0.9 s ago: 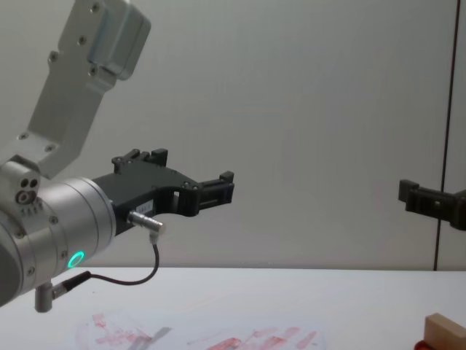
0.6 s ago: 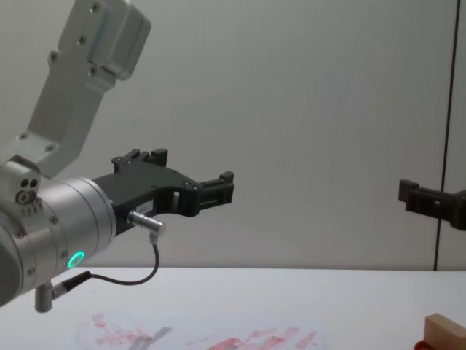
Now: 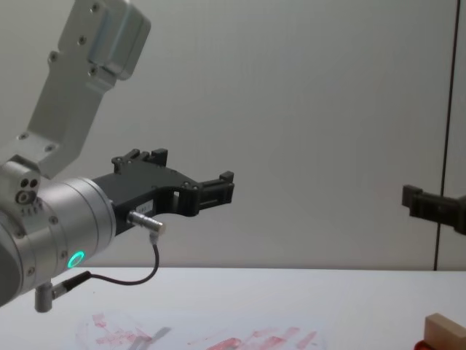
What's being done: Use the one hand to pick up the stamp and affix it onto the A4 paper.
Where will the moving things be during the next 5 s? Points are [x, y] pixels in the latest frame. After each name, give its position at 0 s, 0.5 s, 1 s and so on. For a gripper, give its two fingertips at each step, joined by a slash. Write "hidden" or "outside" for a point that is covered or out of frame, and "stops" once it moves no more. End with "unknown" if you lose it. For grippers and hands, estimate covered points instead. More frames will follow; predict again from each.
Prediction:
wooden block stamp: [449, 338] [449, 338] [449, 338] [449, 338] [449, 338] [449, 338] [433, 317] [398, 298] [349, 295] [312, 317] [296, 340]
robot's right gripper: [388, 205]/[450, 192] [407, 253]/[465, 236] [422, 308]/outside [415, 333]/outside [404, 348]/[451, 332] [411, 347]/[436, 339] [413, 328]/[425, 323] [374, 297]/[386, 291] [321, 299]/[332, 292] [285, 323]/[297, 315] outside/[280, 343]

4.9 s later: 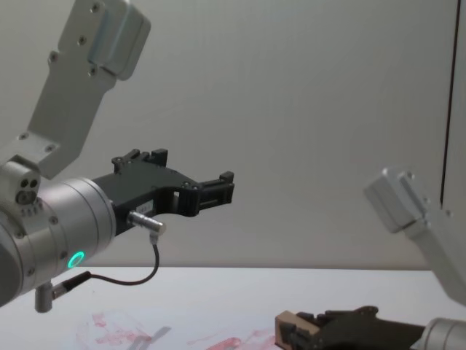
wooden block stamp: [297, 338] [291, 349] [289, 349] [291, 349] [331, 285] [377, 271] [415, 295] [434, 319] [445, 337] stops
robot's right gripper: [271, 345]/[282, 337] outside outside outside [296, 281]/[308, 275] [350, 270]/[362, 264] [389, 300]/[400, 294] [408, 326]/[420, 319] [418, 344]/[430, 338] [406, 348]/[440, 330] [392, 302]/[444, 278]

